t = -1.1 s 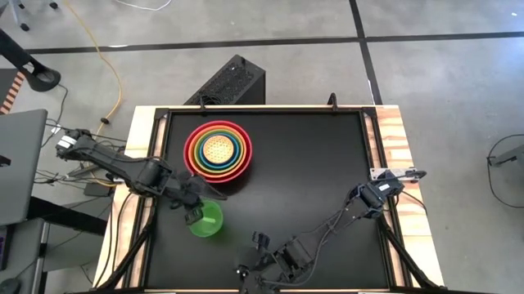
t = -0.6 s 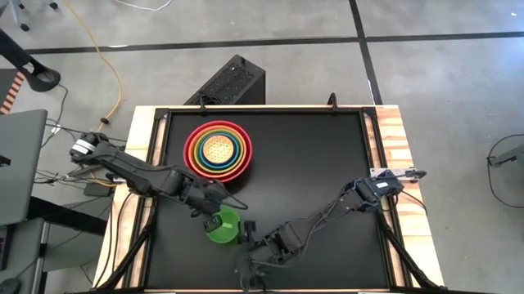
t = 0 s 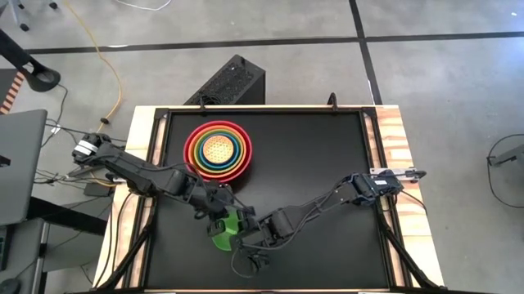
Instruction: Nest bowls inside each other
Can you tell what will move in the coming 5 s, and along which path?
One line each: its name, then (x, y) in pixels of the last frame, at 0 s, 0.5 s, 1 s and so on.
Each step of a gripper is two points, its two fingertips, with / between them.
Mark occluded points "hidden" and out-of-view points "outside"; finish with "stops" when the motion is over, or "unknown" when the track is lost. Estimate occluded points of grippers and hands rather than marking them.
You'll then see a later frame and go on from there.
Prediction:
small green bowl: (228, 230) (234, 232) (237, 206) (229, 163) (221, 138) (218, 140) (219, 145) (221, 149) stops
left gripper: (221, 225)/(215, 223) (222, 227)/(211, 223) (214, 192)/(209, 185) (202, 158)/(203, 150) (198, 147)/(198, 141) (201, 146)/(201, 142) (204, 147)/(203, 143) (205, 148)/(204, 144) (204, 148)/(204, 144) (204, 151)/(204, 147) (202, 161)/(202, 157)
right gripper: (232, 234)/(243, 231) (237, 234)/(243, 232) (239, 210)/(244, 208) (233, 168)/(237, 167) (226, 143)/(230, 142) (224, 145)/(228, 144) (225, 150)/(229, 149) (226, 154)/(232, 153) (227, 153)/(235, 152) (236, 154)/(244, 152) (270, 166)/(275, 163)

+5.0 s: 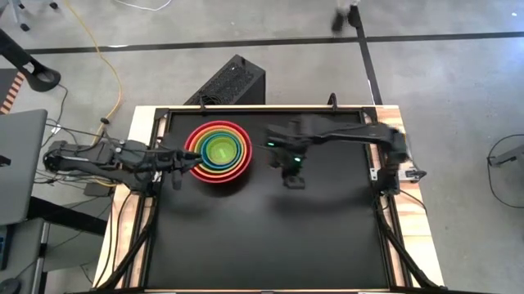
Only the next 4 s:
right gripper: (270, 166)/(275, 163) (299, 176)/(299, 173) (315, 167)/(315, 165) (321, 168)/(321, 166) stops

